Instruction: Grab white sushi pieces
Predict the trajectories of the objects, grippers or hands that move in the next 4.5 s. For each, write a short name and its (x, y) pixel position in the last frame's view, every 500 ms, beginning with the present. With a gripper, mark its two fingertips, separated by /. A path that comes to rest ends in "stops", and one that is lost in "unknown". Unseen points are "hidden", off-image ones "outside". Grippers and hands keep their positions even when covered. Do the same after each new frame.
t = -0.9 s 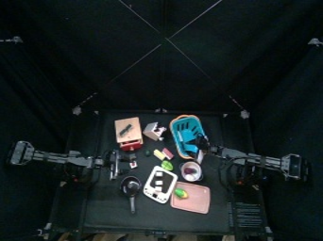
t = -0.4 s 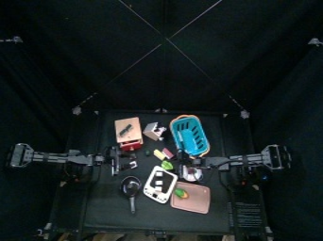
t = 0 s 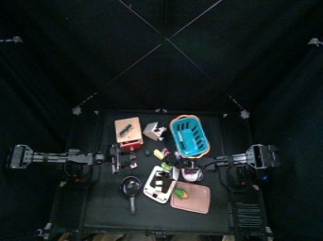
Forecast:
right gripper: (160, 174)/(164, 161) (157, 178)/(158, 166) (155, 179)/(157, 168) (155, 179)/(156, 168) stops

